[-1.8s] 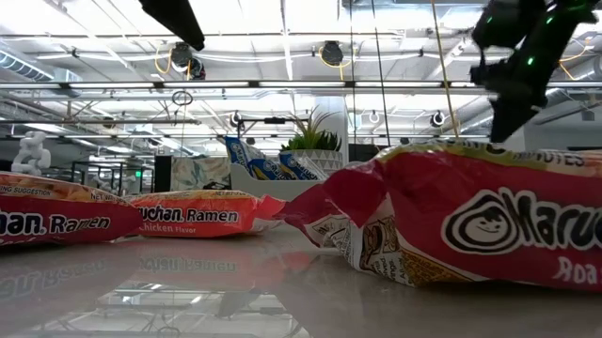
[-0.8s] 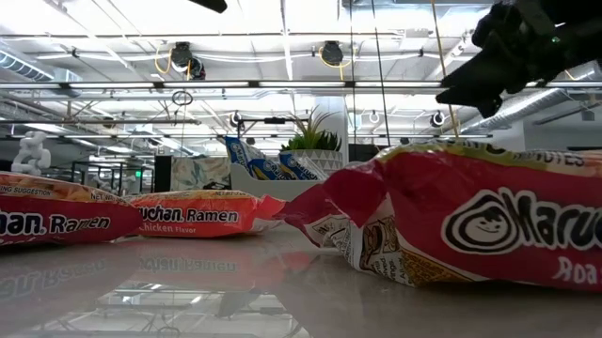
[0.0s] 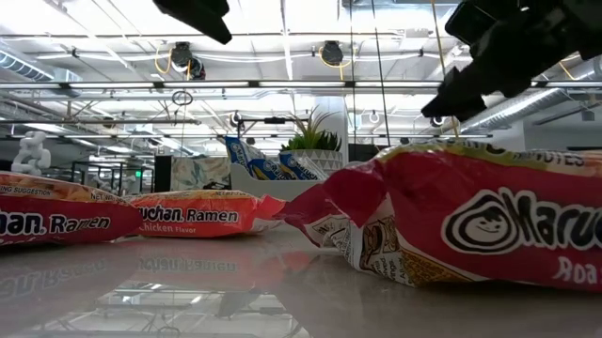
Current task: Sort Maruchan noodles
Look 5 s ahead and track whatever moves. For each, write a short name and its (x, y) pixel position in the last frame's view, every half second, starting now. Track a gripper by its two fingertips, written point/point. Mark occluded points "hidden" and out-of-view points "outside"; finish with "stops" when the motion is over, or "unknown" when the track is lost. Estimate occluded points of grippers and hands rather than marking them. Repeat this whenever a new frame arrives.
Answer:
dark red Maruchan ramen packet: (489, 214) (489, 214) (489, 214) (489, 214) (453, 209) (417, 205) (403, 182) (424, 131) (512, 188) (538, 214) (538, 214)
robot's left gripper: (232, 41)/(229, 16) (227, 43)/(226, 12) (209, 10)/outside outside outside outside outside outside outside (287, 41)/(294, 24) (315, 78)/(319, 69)
robot's right gripper: (437, 105)/(424, 119) (445, 85)/(421, 103) (557, 196)/(496, 195) (571, 221)/(504, 214) (579, 288)/(507, 268) (541, 298)/(493, 284) (497, 259)/(496, 259) (436, 47)/(436, 47) (403, 7)/(403, 7) (479, 105)/(477, 107) (516, 135)/(503, 143)

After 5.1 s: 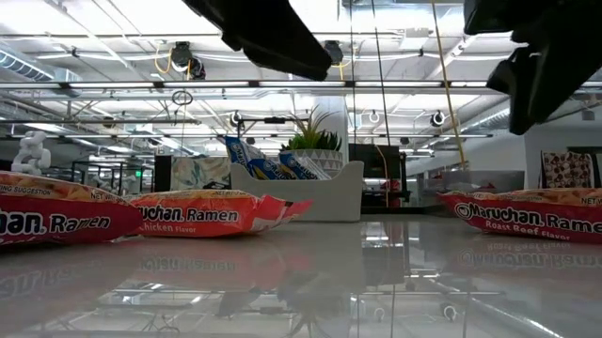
dark red Maruchan ramen packet: (538, 214) (538, 214) (533, 215) (517, 215) (517, 215) (523, 215) (530, 215) (528, 208) (524, 190) (515, 170) (507, 159)
robot's left gripper: (326, 77)/(330, 67) (362, 108)/(370, 100) (380, 132)/(391, 130) (395, 154)/(400, 142) (387, 207)/(400, 205) (411, 215)/(437, 221) (419, 207)/(449, 207) (430, 207)/(431, 208) (417, 142)/(417, 142) (404, 120)/(404, 120) (400, 81)/(400, 81)
robot's right gripper: (531, 132)/(516, 142) (570, 146)/(556, 152) (573, 238)/(567, 238) (518, 225)/(514, 228) (501, 222)/(496, 224) (493, 217)/(490, 220) (500, 217)/(496, 221) (499, 217)/(495, 220) (478, 184)/(476, 190) (480, 93)/(467, 106) (499, 86)/(461, 130)

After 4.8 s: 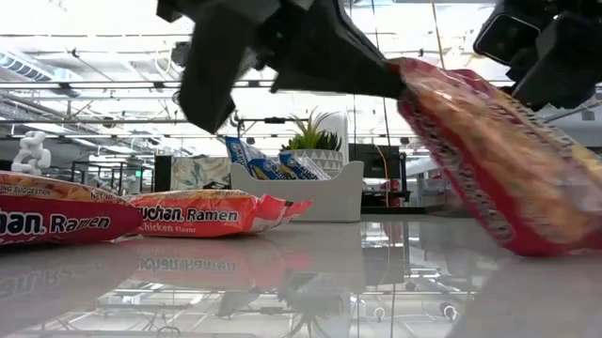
dark red Maruchan ramen packet: (508, 159) (505, 160) (492, 157) (465, 147) (430, 99) (387, 64) (383, 81) (418, 112) (437, 150) (435, 162) (434, 168)
robot's left gripper: (401, 84)/(401, 84) (400, 84)/(400, 84) (401, 90)/(401, 90) (409, 61)/(411, 69) (350, 12)/(363, 39) (257, 33)/(271, 47) (216, 71)/(230, 86) (209, 89)/(222, 104) stops
robot's right gripper: (510, 111)/(479, 140) (522, 117)/(472, 165) (512, 144)/(466, 184) (473, 132)/(453, 152) (429, 65)/(420, 76) (396, 40)/(393, 46) (391, 66)/(391, 69) (411, 92)/(412, 91) (430, 141)/(432, 139) (426, 149)/(427, 147) (437, 152)/(440, 148)

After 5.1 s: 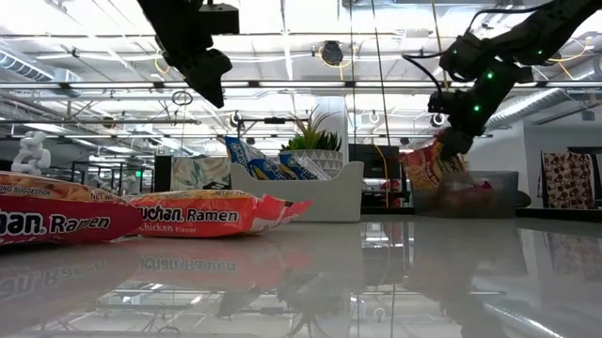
robot's left gripper: (208, 91)/(222, 106) (210, 91)/(223, 105) (211, 94)/(223, 108) (212, 111)/(215, 116) (191, 102)/(192, 96) (146, 82)/(144, 56) (110, 9)/outside (10, 7)/outside outside outside outside
robot's right gripper: (441, 153)/(445, 148) (447, 150)/(454, 142) (440, 140)/(448, 133) (420, 103)/(427, 101) (400, 85)/(403, 89) (404, 55)/(401, 68) (417, 56)/(411, 75) (408, 60)/(399, 86) (458, 29)/(437, 67) outside/(463, 34) outside/(468, 17)

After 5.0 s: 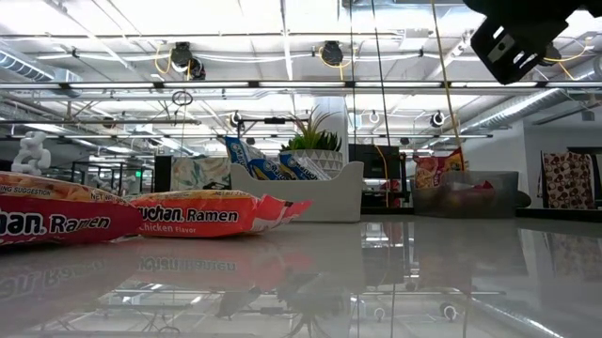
dark red Maruchan ramen packet: (49, 210) (49, 211) (48, 212) (48, 200) (66, 106) (176, 29) hidden hidden hidden hidden hidden
robot's right gripper: outside/(468, 17) outside/(477, 12) outside/(477, 10) outside outside outside outside outside outside outside outside

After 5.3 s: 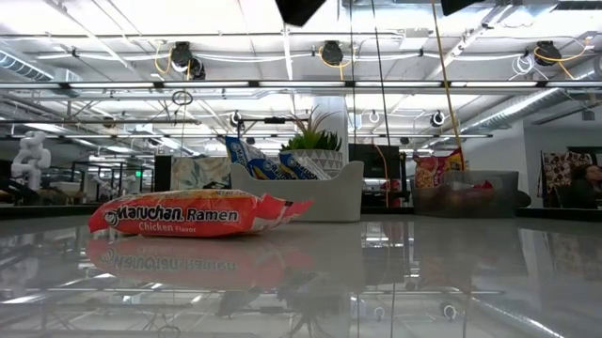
dark red Maruchan ramen packet: hidden hidden hidden hidden hidden (326, 21) (364, 27) (408, 45) (439, 90) (449, 120) (451, 146)
robot's left gripper: outside outside outside outside outside outside outside outside (330, 21)/(334, 14) (354, 23)/(360, 10) (352, 19)/(355, 3)
robot's right gripper: outside outside outside outside outside outside outside/(334, 2) (411, 34)/(408, 42) (441, 80)/(443, 81) (448, 101)/(451, 100) (444, 138)/(446, 137)

